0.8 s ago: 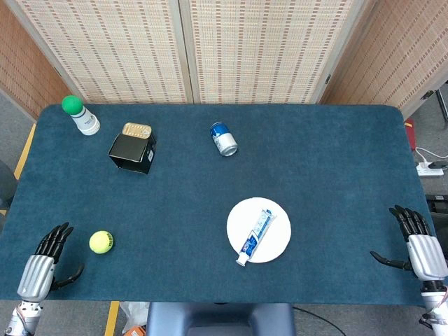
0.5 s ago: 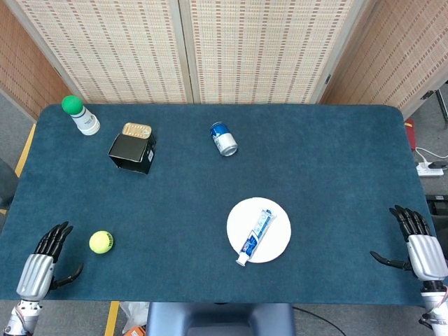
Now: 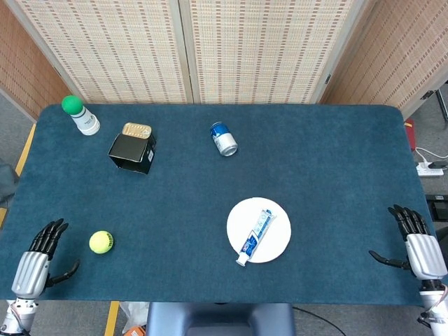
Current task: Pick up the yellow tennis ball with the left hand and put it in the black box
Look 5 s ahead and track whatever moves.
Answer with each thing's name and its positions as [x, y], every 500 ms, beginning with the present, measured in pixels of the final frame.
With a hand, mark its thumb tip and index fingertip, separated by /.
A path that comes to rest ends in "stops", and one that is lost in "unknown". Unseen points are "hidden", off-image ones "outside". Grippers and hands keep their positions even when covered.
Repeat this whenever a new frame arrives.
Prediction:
yellow tennis ball: [102, 242] [102, 242] [102, 242] [102, 242] [102, 242] [108, 233] [112, 223] [115, 212] [120, 199] [133, 167] [133, 157]
left robot hand: [79, 260]/[69, 223] [72, 258]/[67, 246] [79, 276]/[75, 275] [94, 275]/[88, 276] [102, 261]/[95, 263] [112, 252]/[105, 255] [119, 242]/[112, 245] [124, 229]/[117, 232] [124, 216]/[117, 218] [139, 204]/[138, 176] [140, 202]/[138, 171]
right robot hand: [369, 251]/[389, 208] [369, 251]/[389, 208] [369, 251]/[389, 208] [368, 251]/[386, 208] [365, 251]/[383, 208] [365, 250]/[382, 207] [366, 249]/[383, 207] [366, 249]/[384, 207] [366, 249]/[384, 206] stops

